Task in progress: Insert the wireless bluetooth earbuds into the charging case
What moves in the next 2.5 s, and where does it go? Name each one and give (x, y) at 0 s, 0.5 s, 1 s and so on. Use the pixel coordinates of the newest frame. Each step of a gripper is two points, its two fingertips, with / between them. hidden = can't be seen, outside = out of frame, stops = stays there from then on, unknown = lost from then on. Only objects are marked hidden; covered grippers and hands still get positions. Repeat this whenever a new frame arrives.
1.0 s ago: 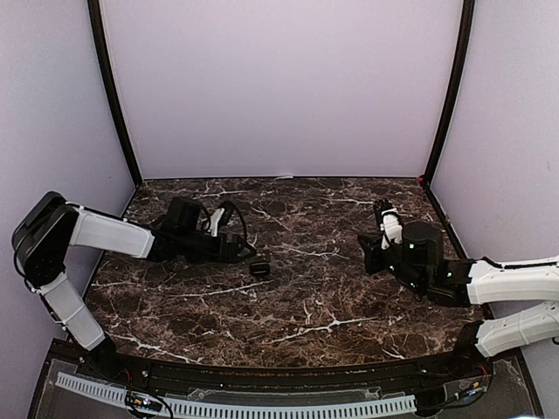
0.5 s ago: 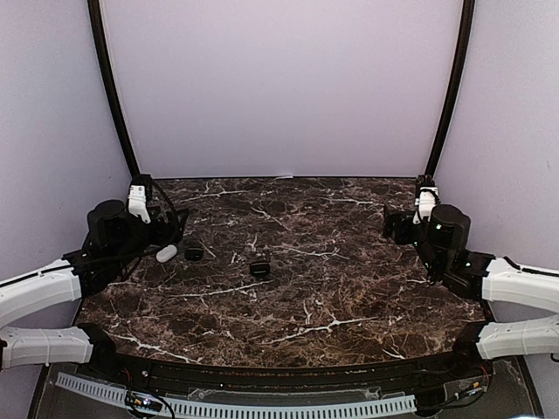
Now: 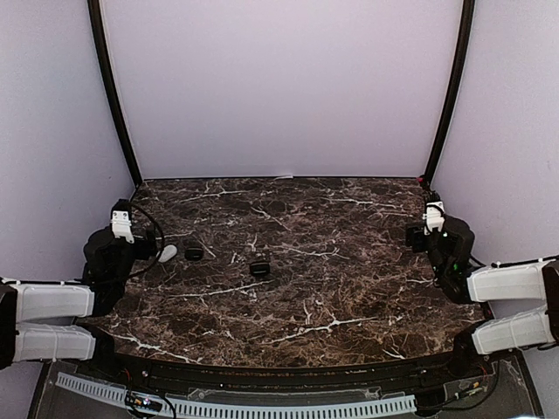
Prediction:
robot's right gripper: (407, 218)/(434, 213) (415, 223)/(446, 221) (415, 217)/(444, 215) stops

